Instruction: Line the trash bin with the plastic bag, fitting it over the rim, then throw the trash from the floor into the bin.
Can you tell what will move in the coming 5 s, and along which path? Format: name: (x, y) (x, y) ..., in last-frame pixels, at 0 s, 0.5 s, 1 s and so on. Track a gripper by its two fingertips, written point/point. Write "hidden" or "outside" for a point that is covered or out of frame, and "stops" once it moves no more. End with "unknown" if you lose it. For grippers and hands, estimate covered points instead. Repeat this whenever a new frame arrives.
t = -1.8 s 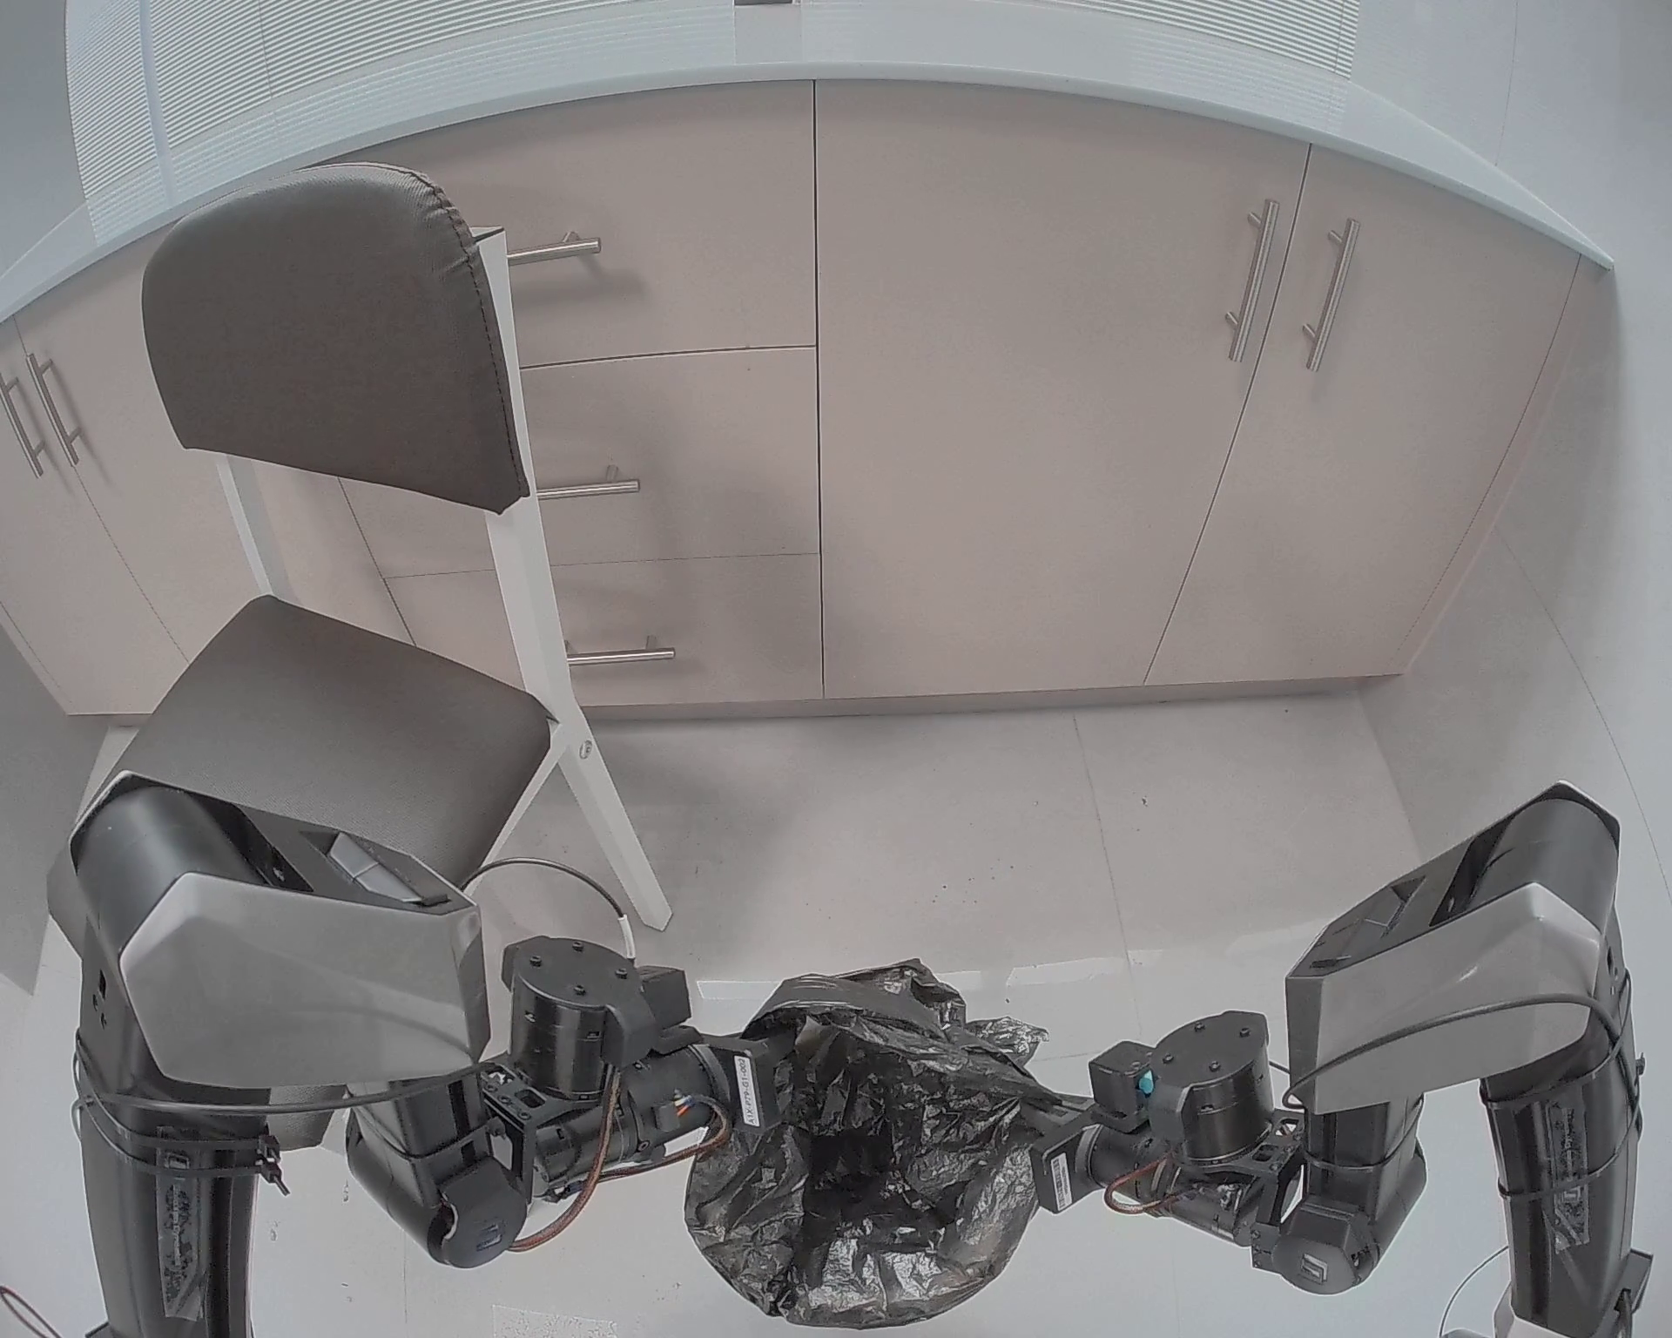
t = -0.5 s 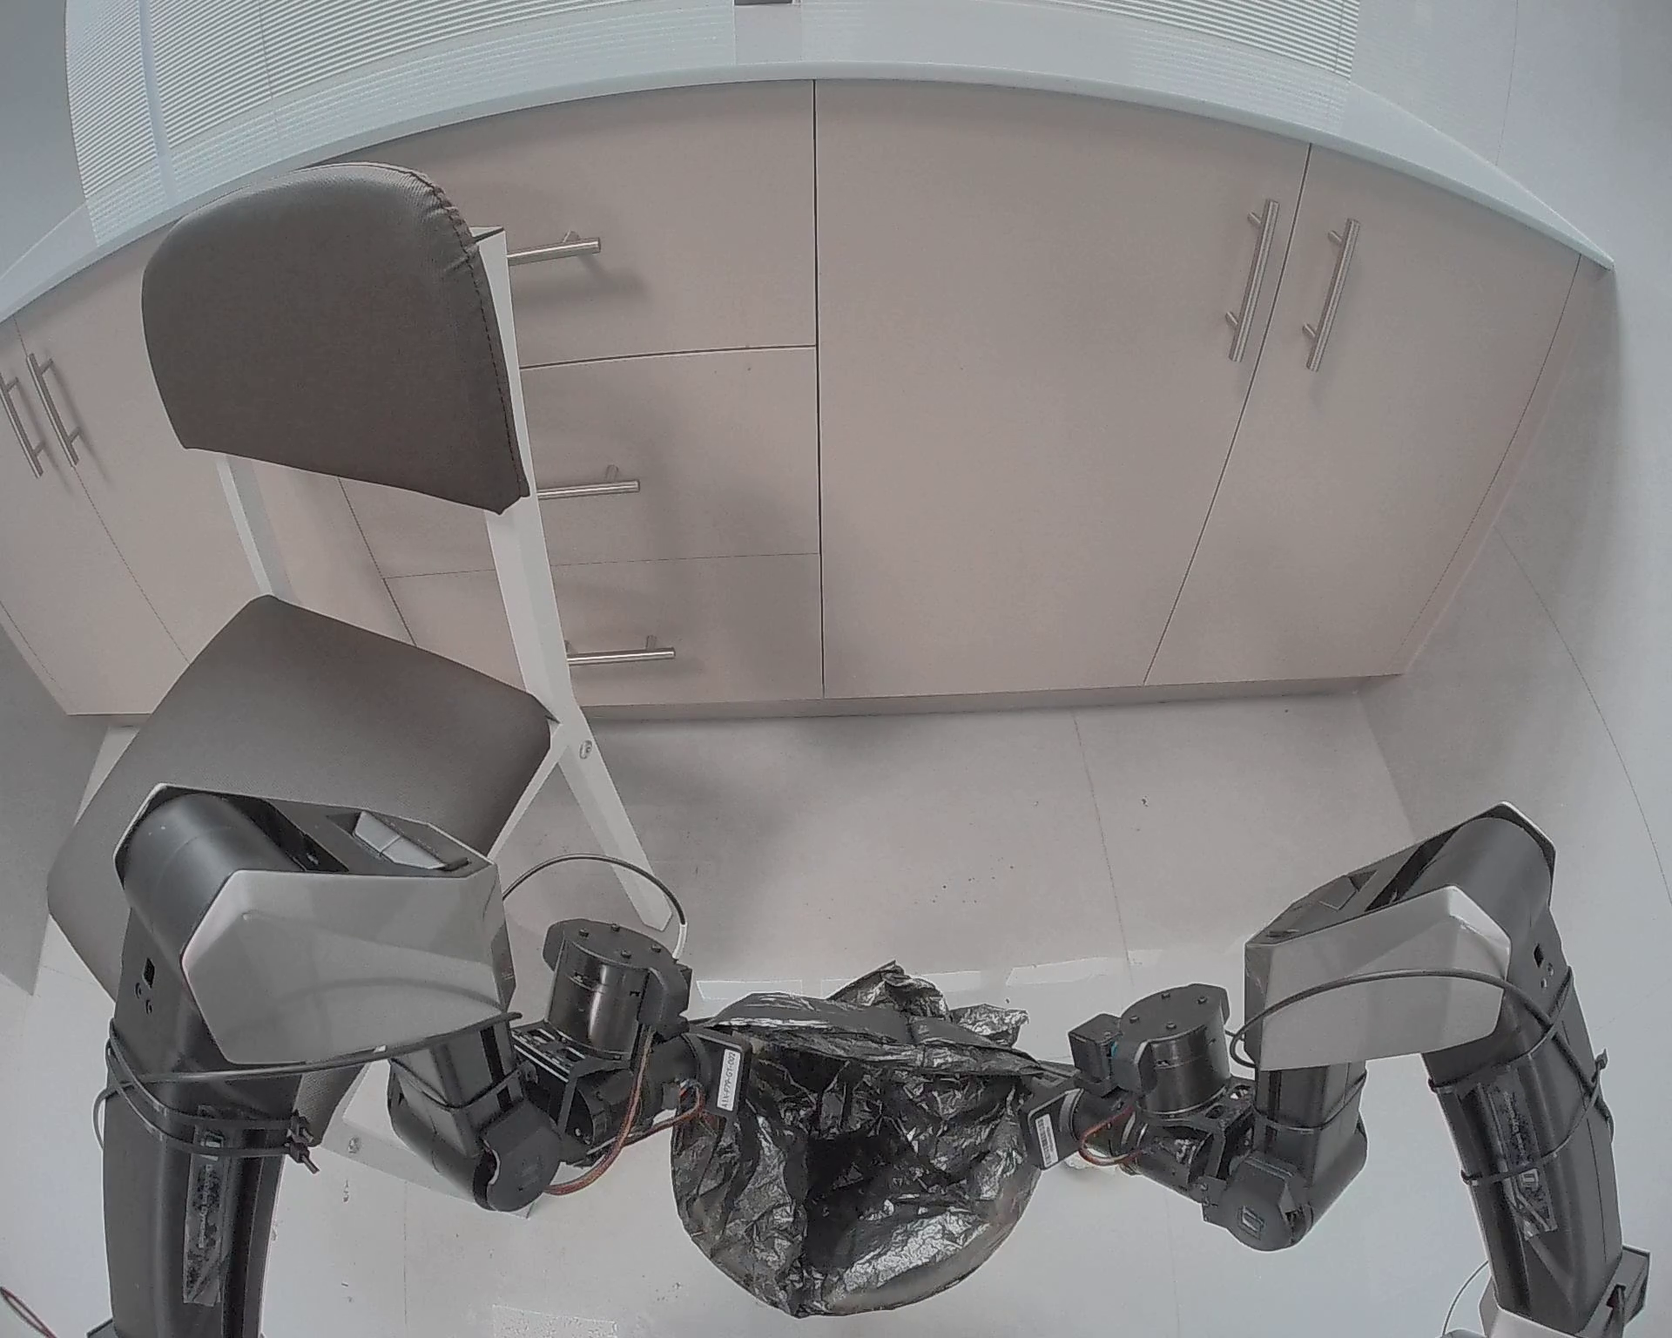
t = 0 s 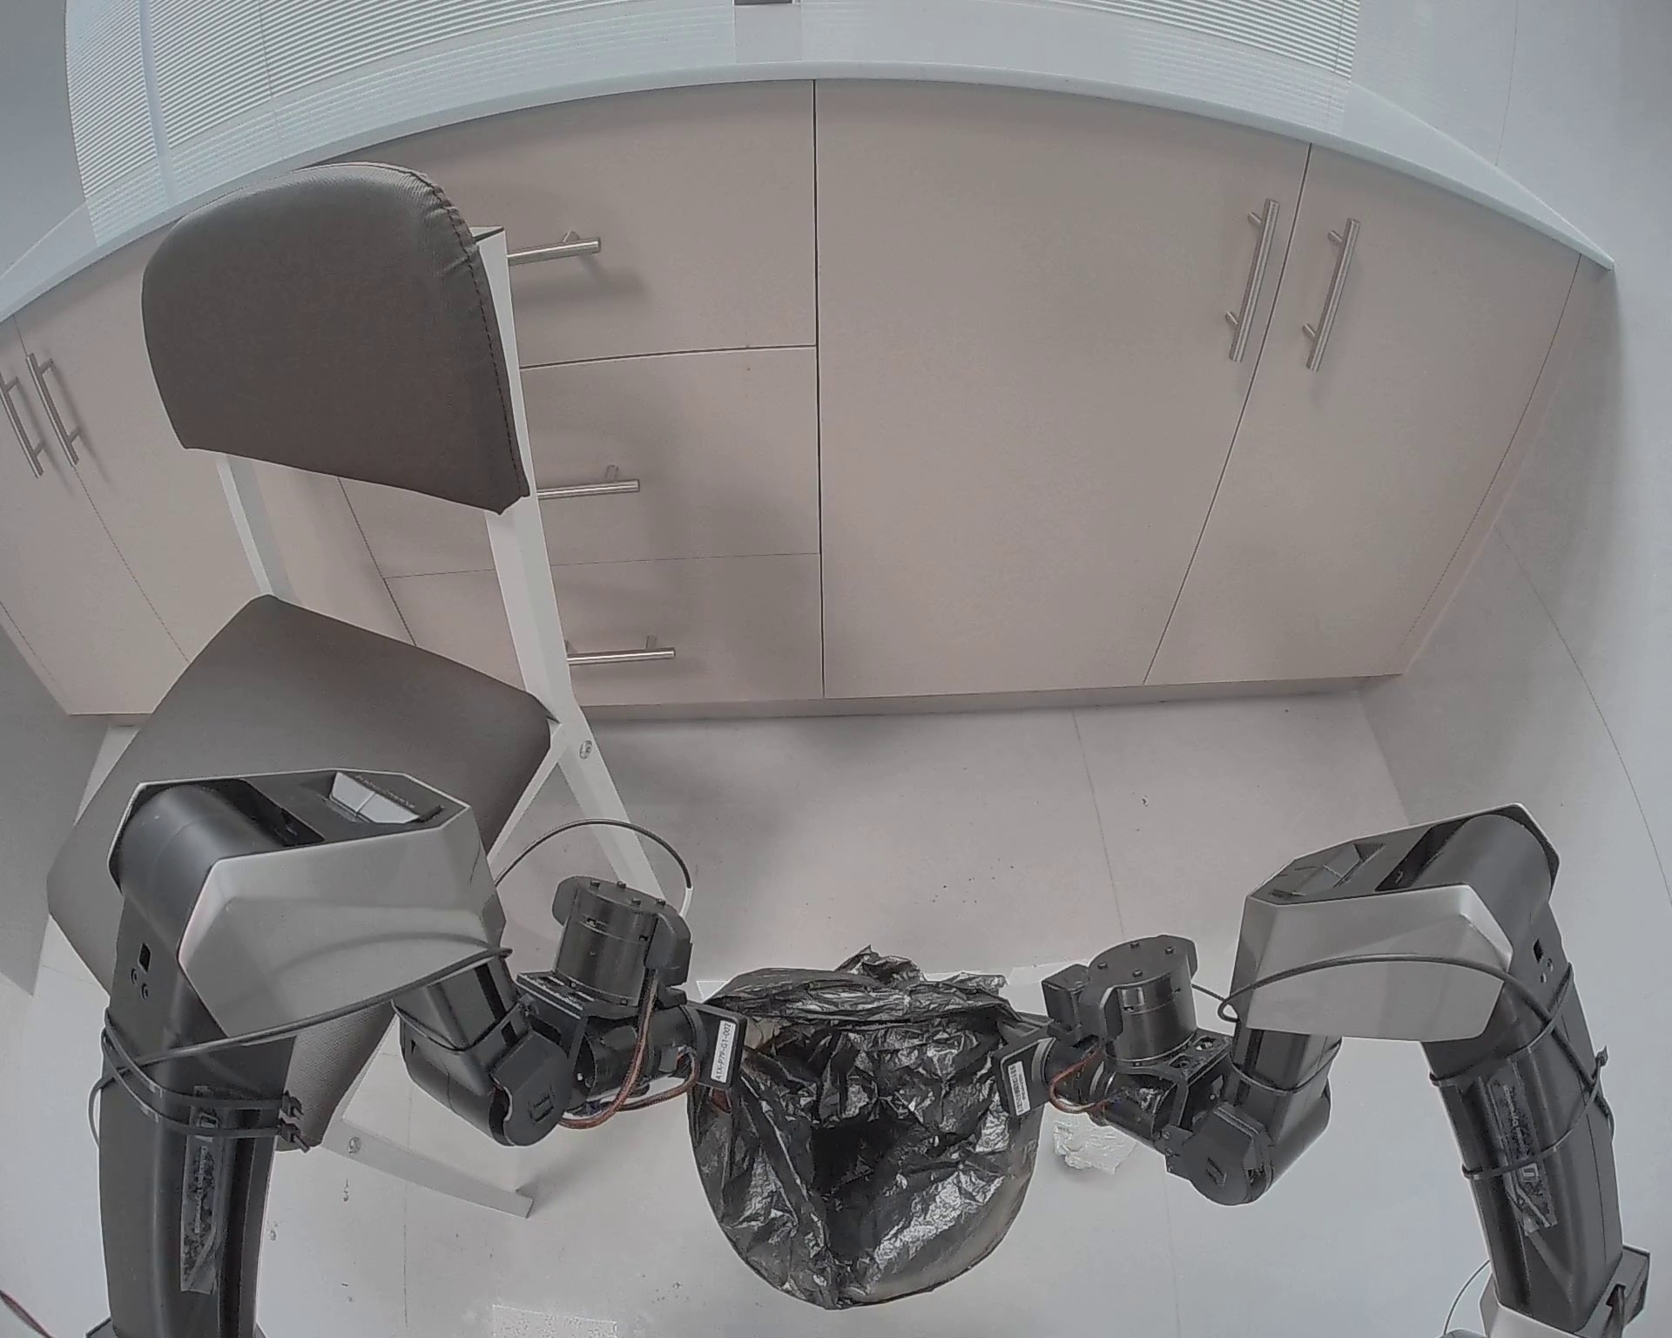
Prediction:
robot's left gripper: (716, 1015)/(722, 1016) (722, 1020)/(727, 1021) (670, 1013)/(781, 1043) (663, 995)/(775, 1016) (657, 994)/(767, 1017) (649, 1007)/(759, 1030) (657, 971)/(769, 975) (653, 988)/(765, 992) stops
robot's right gripper: (1004, 1016)/(1009, 1014) (1009, 1014)/(1013, 1012) (960, 1035)/(1059, 988) (962, 1019)/(1068, 969) (987, 1002)/(1089, 959) (981, 1012)/(1079, 972) (944, 1015)/(1049, 966) (902, 1043)/(1012, 985) (916, 1025)/(1022, 975) (924, 983)/(1028, 938) (946, 985)/(1042, 947)

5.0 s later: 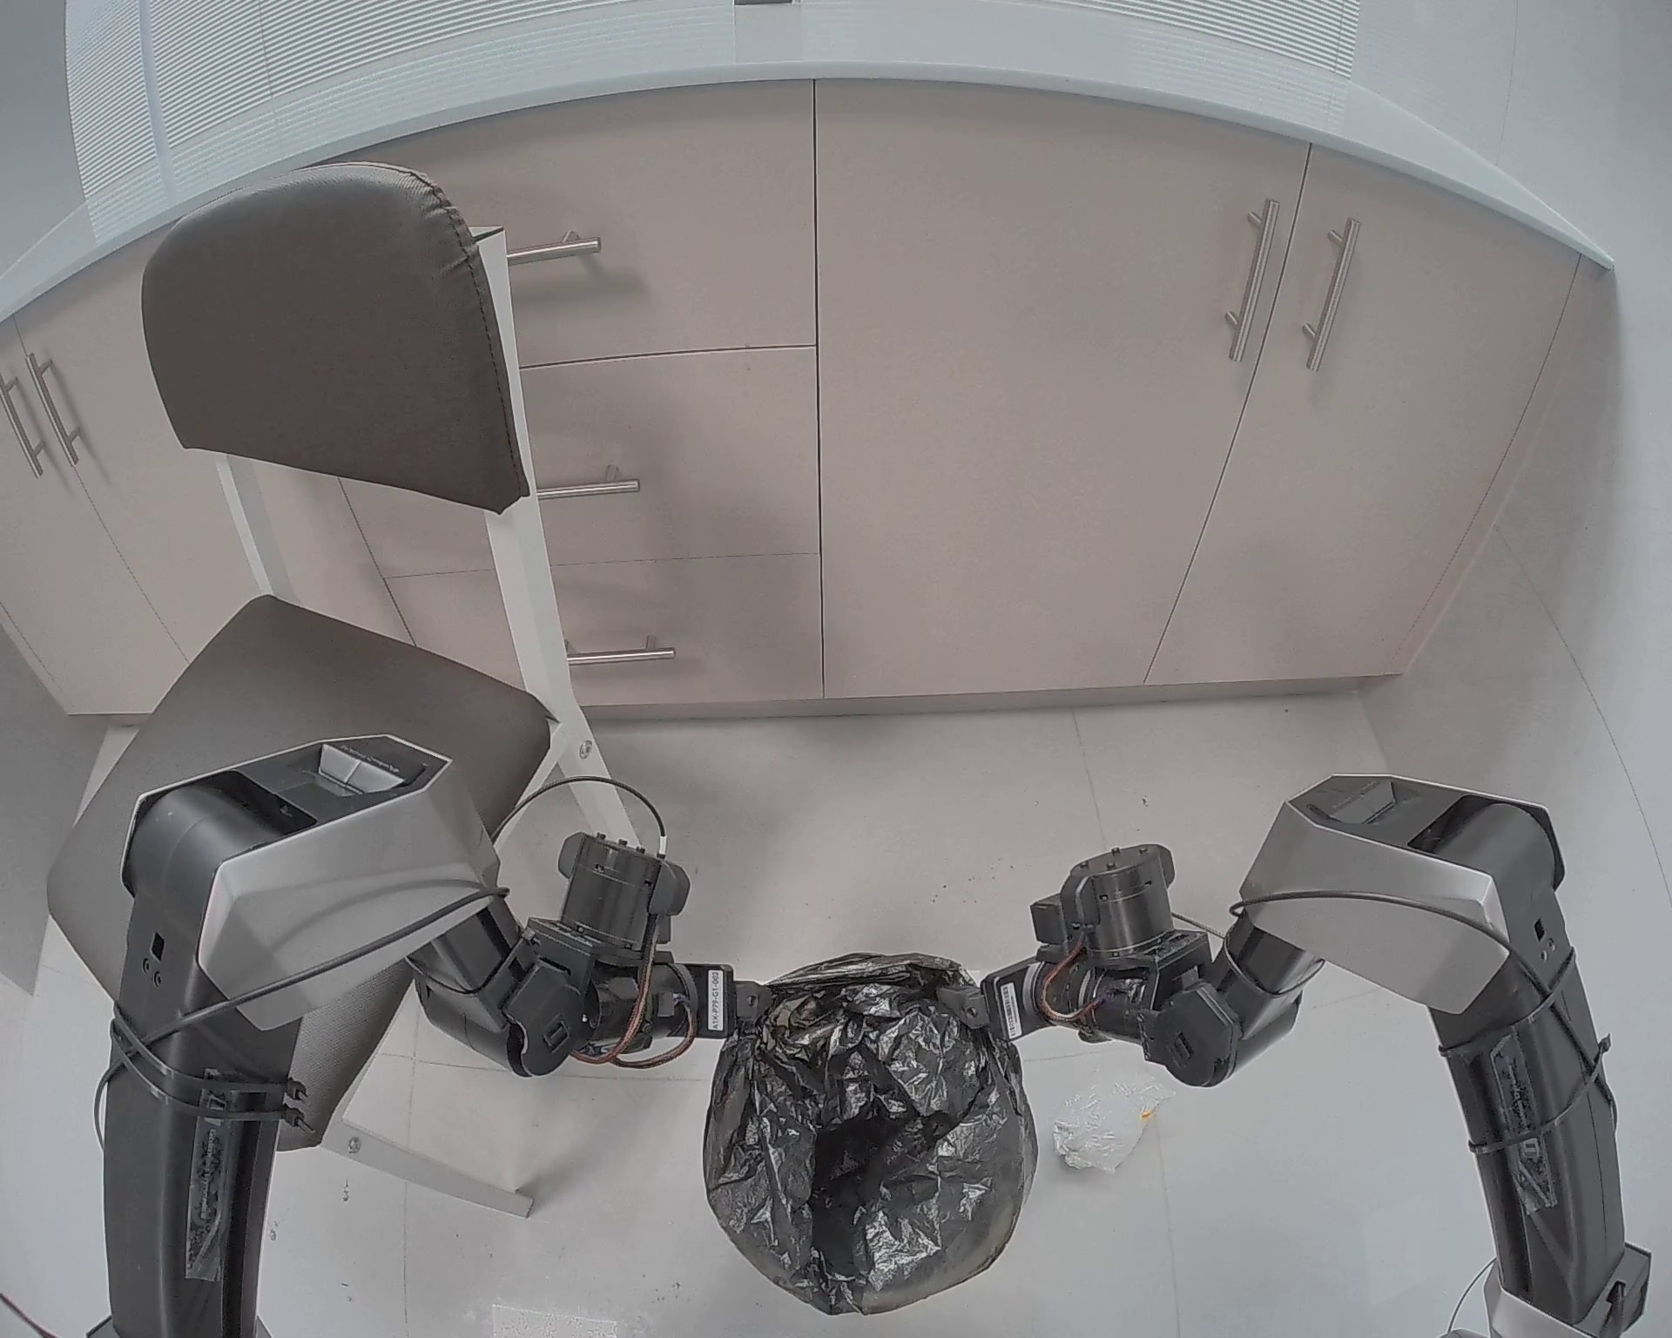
robot's left gripper: (652, 990)/(764, 994) (652, 990)/(764, 995) (652, 990)/(764, 995) (652, 991)/(763, 996) (651, 991)/(763, 996) (651, 991)/(763, 996) (651, 991)/(763, 997) (649, 994)/(761, 999) (665, 979)/(781, 993) (693, 1003)/(812, 1038) (658, 992)/(773, 1024)
robot's right gripper: (946, 985)/(1042, 947) (949, 997)/(1041, 963) (974, 1038)/(1072, 996) (1026, 1030)/(1123, 998) (1042, 1068)/(1138, 1039) (1025, 1011)/(1120, 986) (1018, 982)/(1111, 956) stops

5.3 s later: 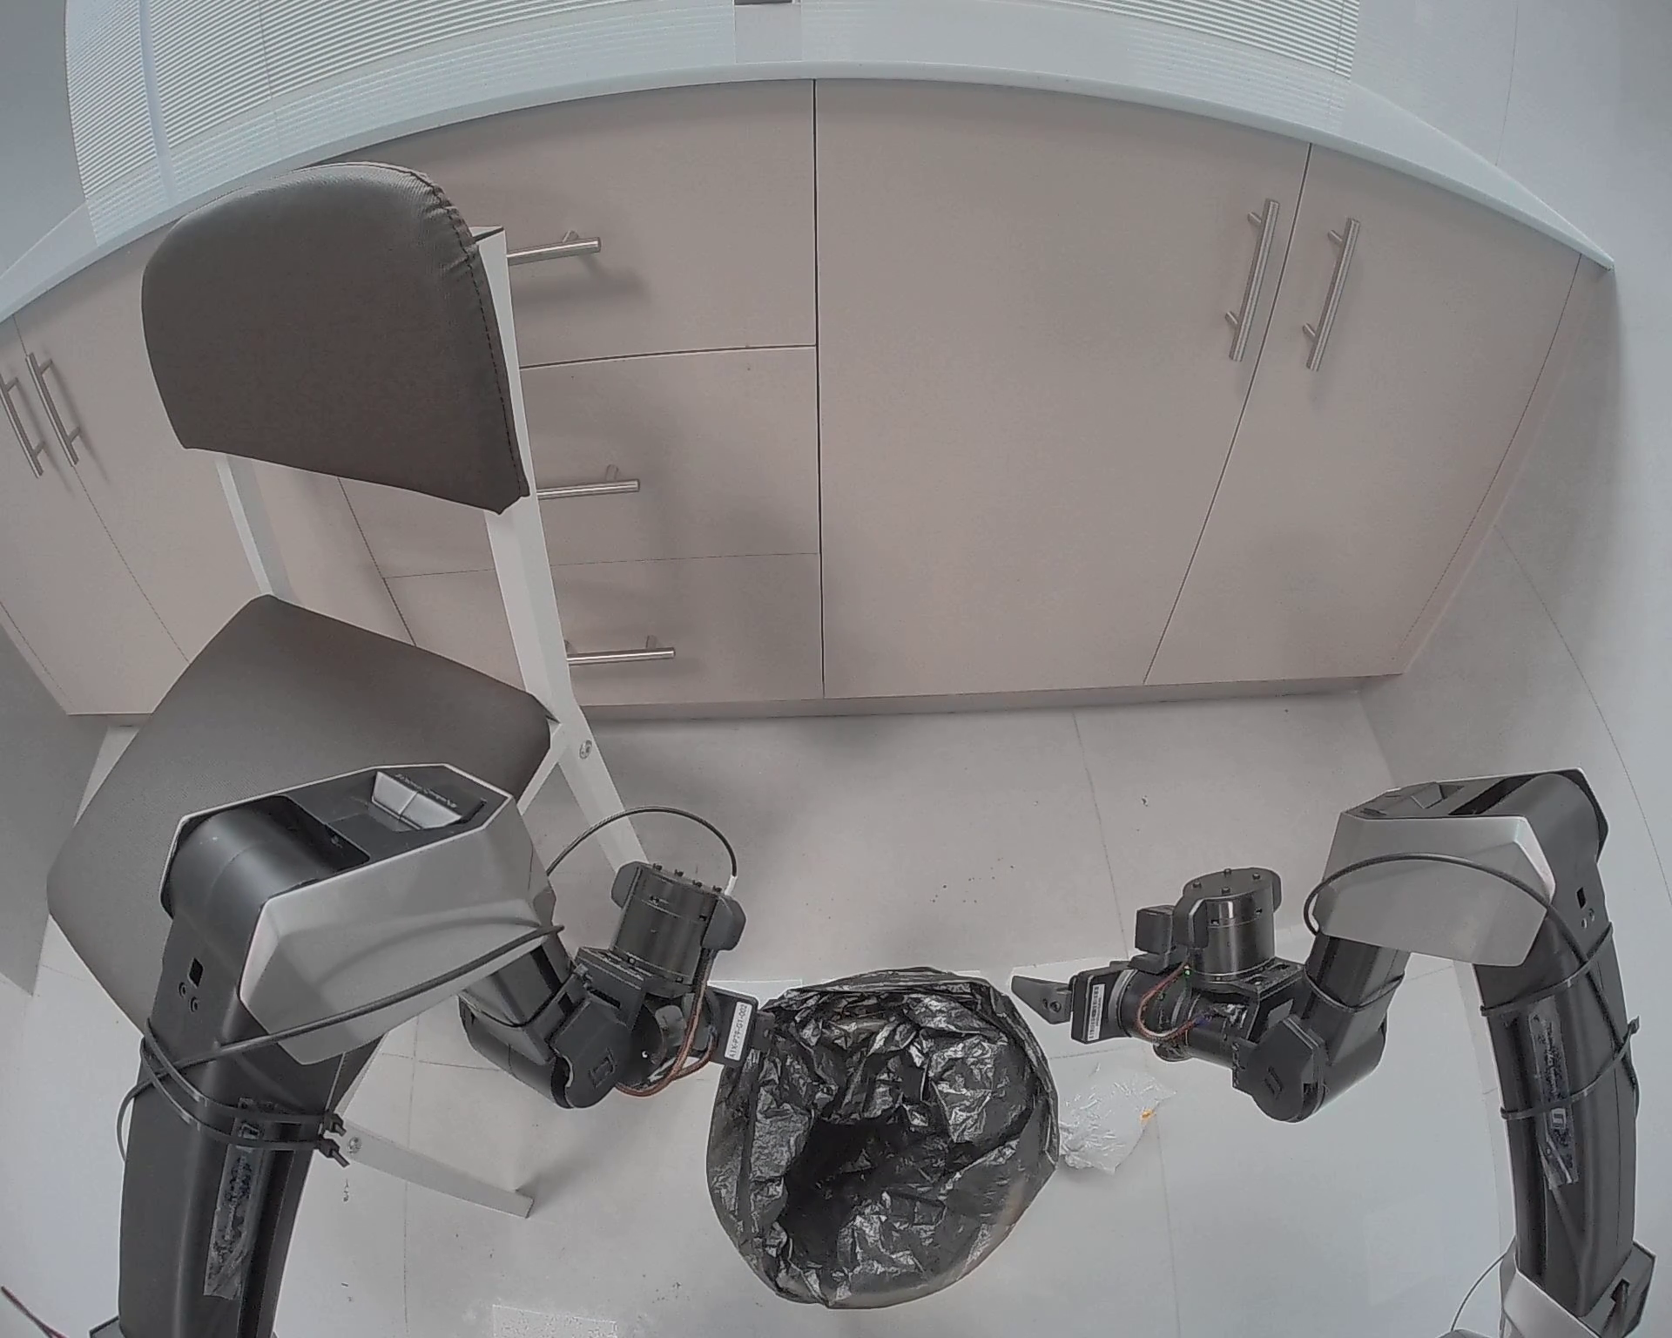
robot's left gripper: (648, 984)/(763, 1015) (631, 983)/(743, 1021) (609, 1033)/(712, 1086) (638, 1050)/(750, 1074) (694, 1068)/(797, 1076) stops
robot's right gripper: (1020, 978)/(1113, 963) (1019, 981)/(1112, 965) (1019, 981)/(1111, 965) (1022, 990)/(1114, 971) (964, 1043)/(1061, 1000) (956, 1010)/(1052, 976) (955, 966)/(1050, 942) (984, 949)/(1077, 932) (992, 961)/(1084, 947) (1013, 996)/(1103, 973) (1036, 1002)/(1123, 982)

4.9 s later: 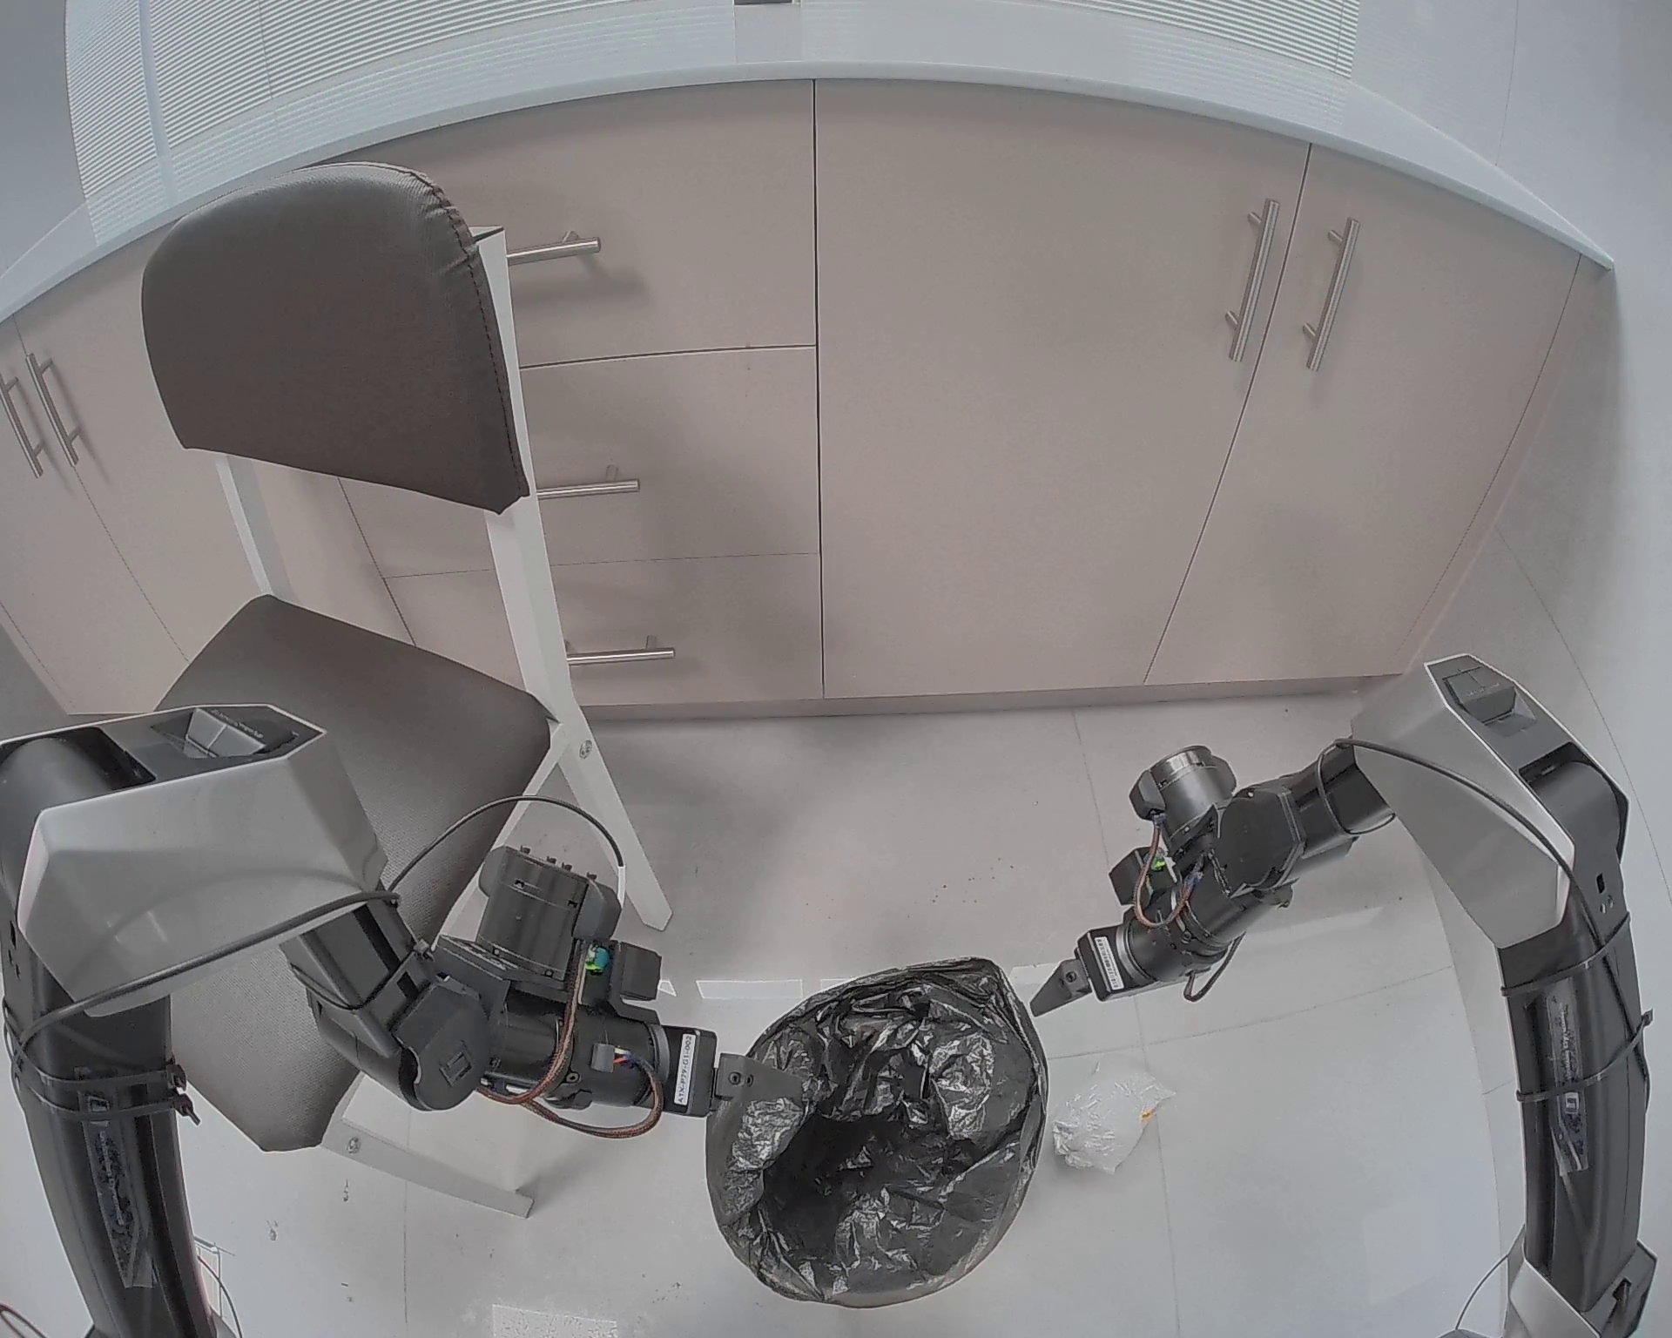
robot's right gripper: (1038, 1004)/(1127, 984) (1003, 914)/(1091, 905) (980, 946)/(1068, 942) (996, 1029)/(1086, 1026) (1038, 1093)/(1130, 1088) (1080, 1103)/(1169, 1093) (1068, 1073)/(1160, 1058) (1084, 1062)/(1174, 1049) (1078, 1058)/(1168, 1046) (1064, 1066)/(1153, 1051) (1058, 1072)/(1147, 1054)

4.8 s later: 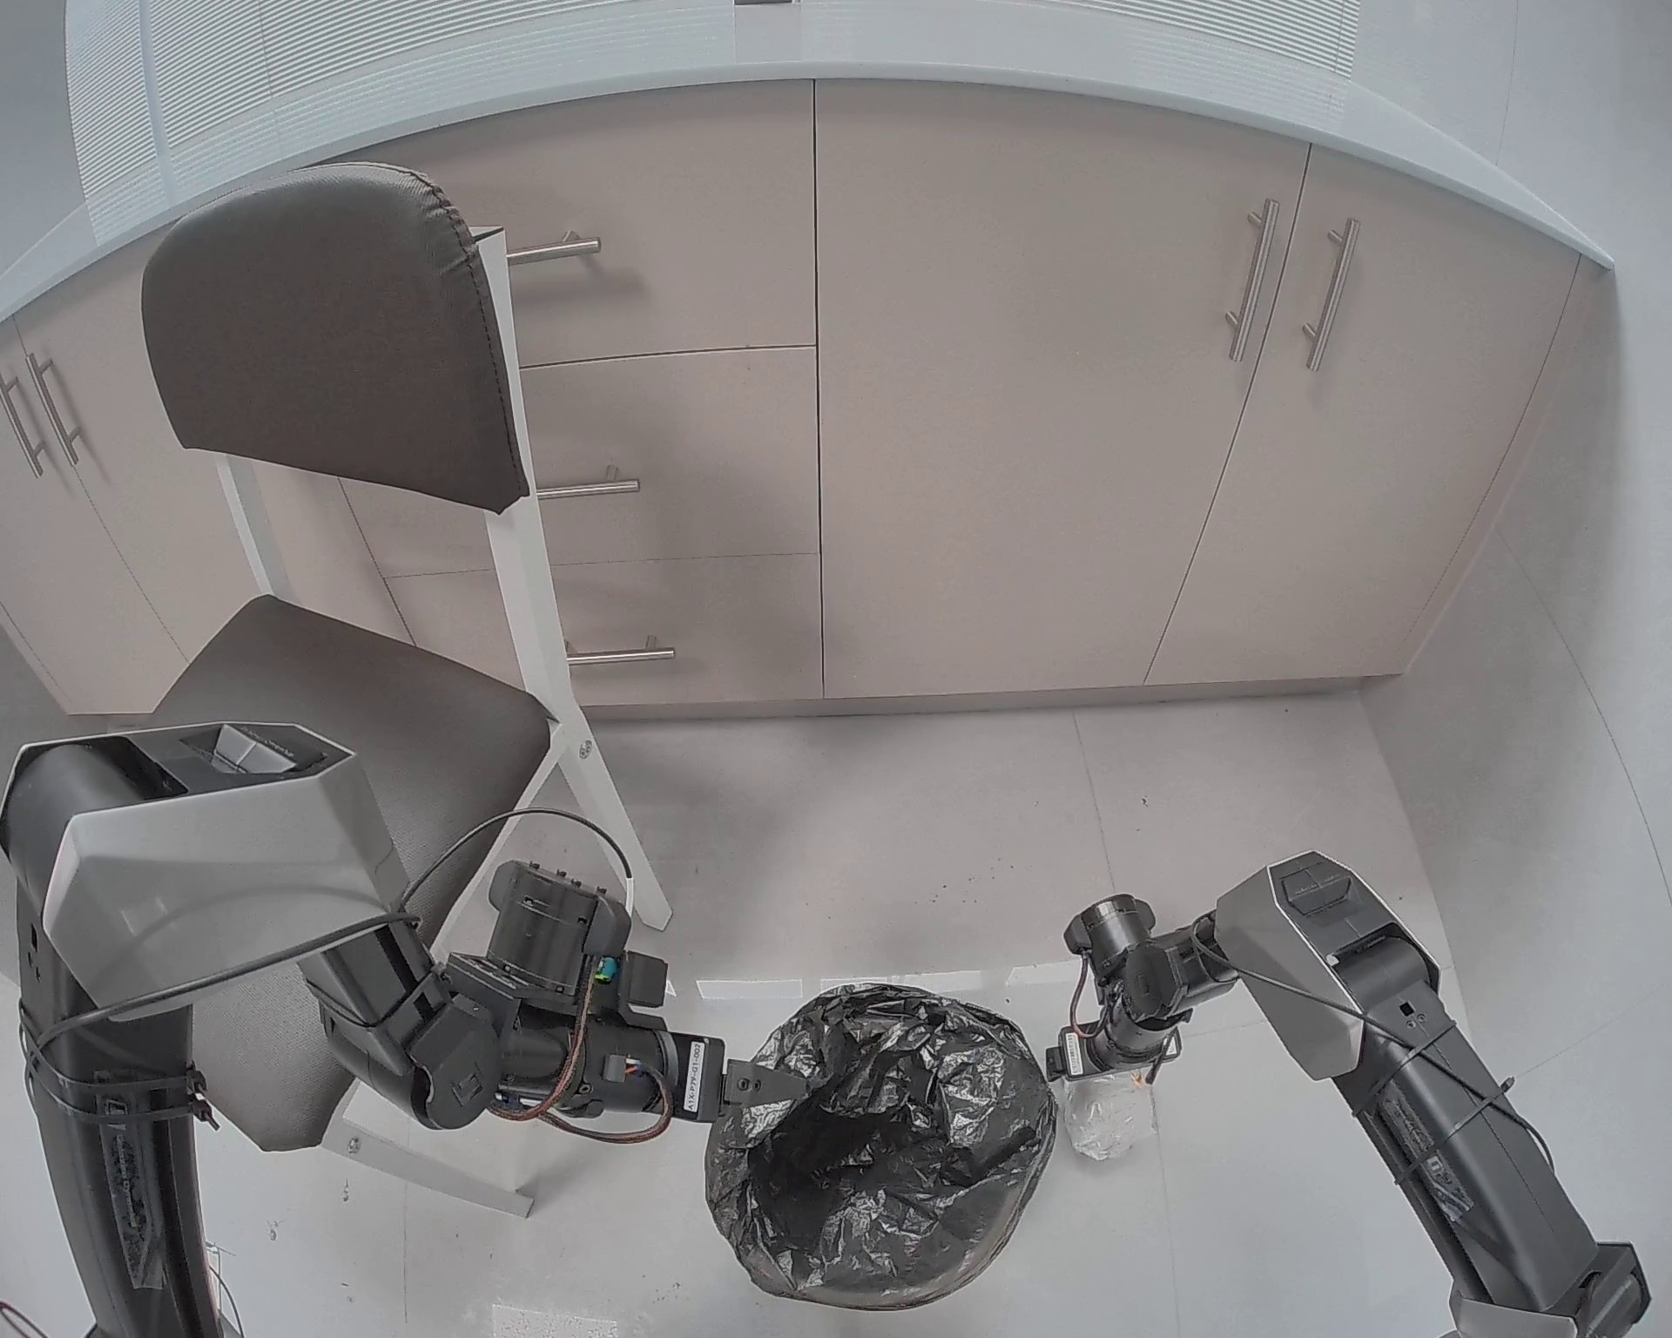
crumpled white plastic trash: (1105, 1113) (1108, 1111) (1110, 1111) (1110, 1111) (1104, 1115) (1128, 1115) (1176, 1113) (1165, 1121) (1178, 1113) stops
robot's right gripper: (1058, 1071)/(1147, 1054) (1063, 1079)/(1152, 1059) (1068, 1095)/(1157, 1073) (1066, 1096)/(1155, 1074) (1104, 1086)/(1116, 1083) (1105, 1092)/(1117, 1089) (1140, 1086)/(1148, 1083) (1150, 1089)/(1160, 1085) (1121, 1120)/(1206, 1079) (1141, 1116)/(1226, 1074) (1139, 1098)/(1223, 1059)

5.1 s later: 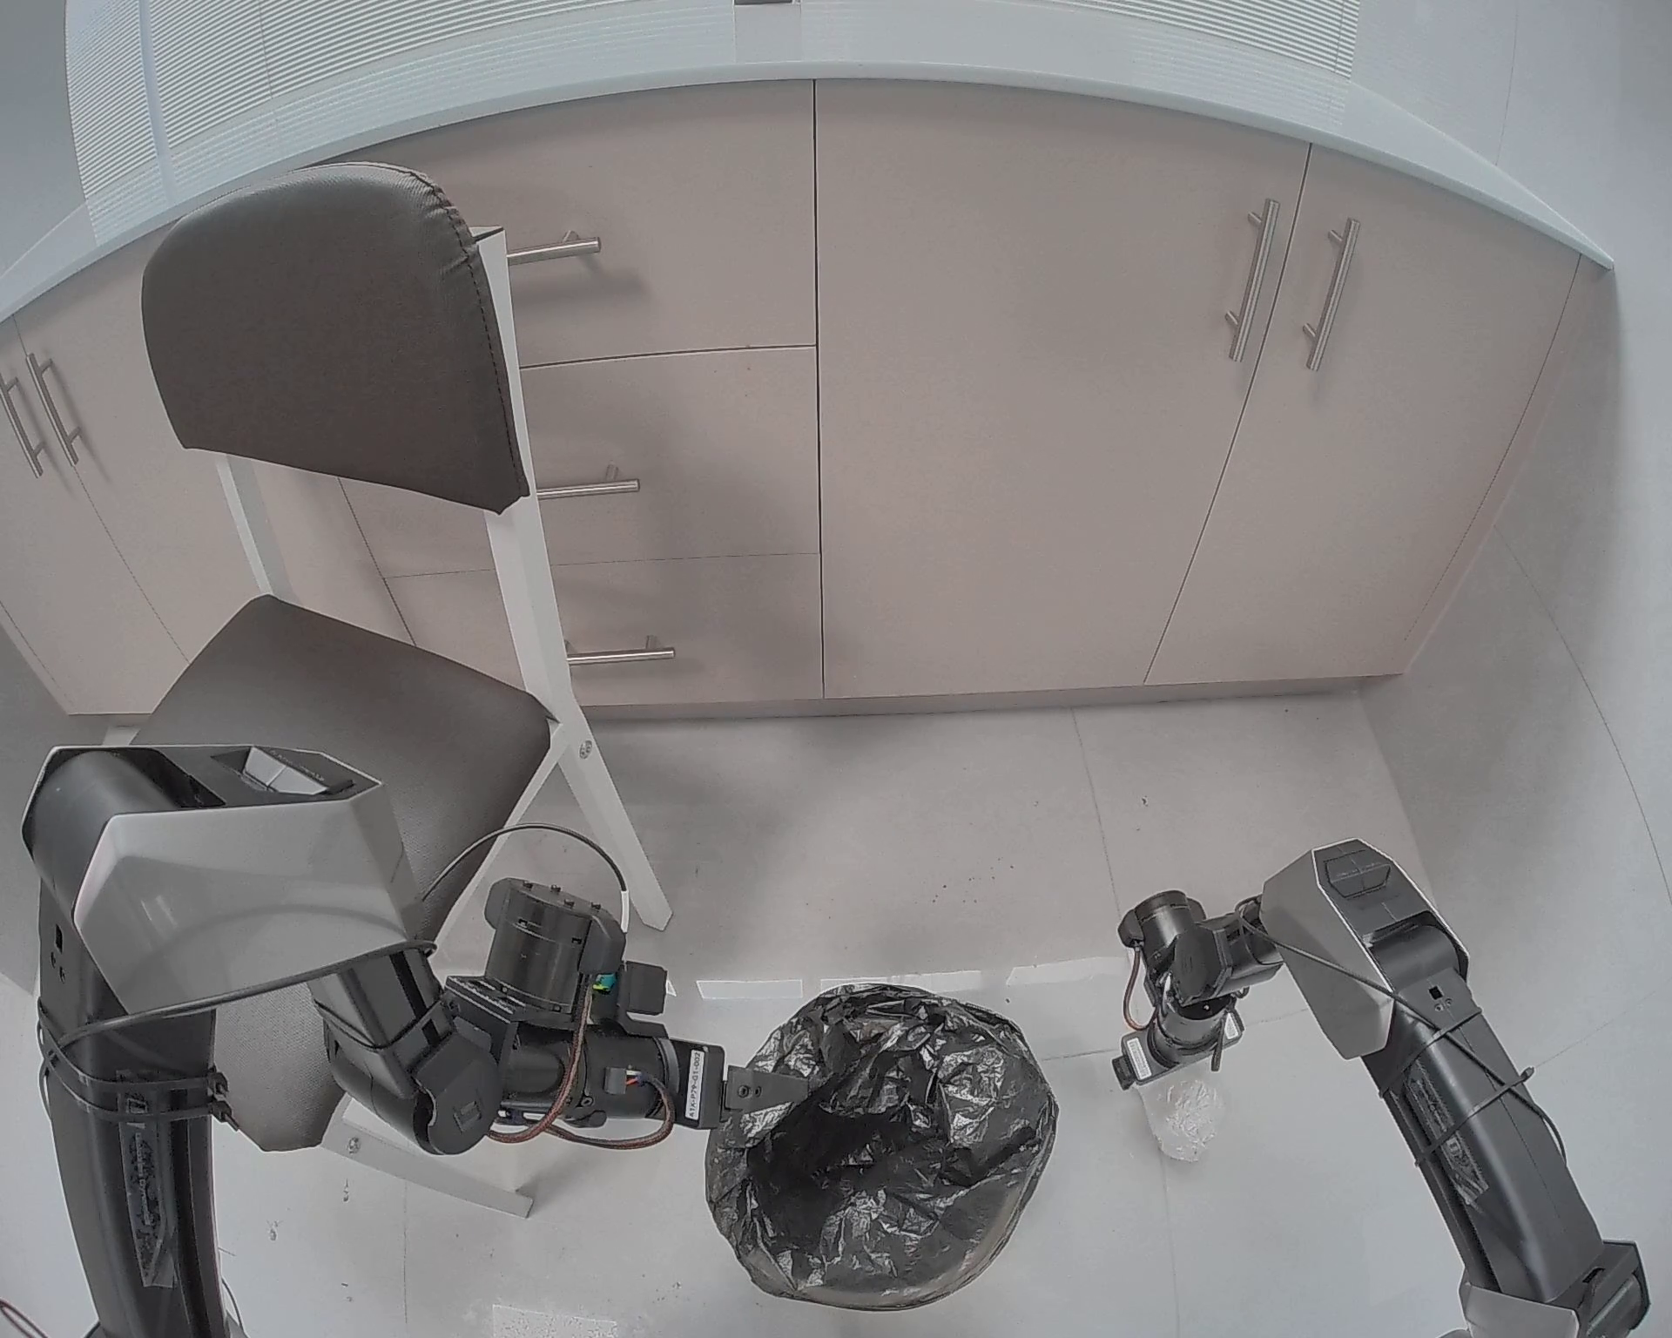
robot's right gripper: (1133, 1081)/(1216, 1044) (1121, 1053)/(1204, 1016) (1119, 1078)/(1202, 1040) (1121, 1092)/(1203, 1054) (1120, 1124)/(1205, 1095) (1136, 1106)/(1219, 1074) (1135, 1069)/(1215, 1030) (1148, 1108)/(1224, 1059) (1151, 1116)/(1225, 1064) (1155, 1105)/(1210, 1066) (1176, 1086)/(1183, 1082)

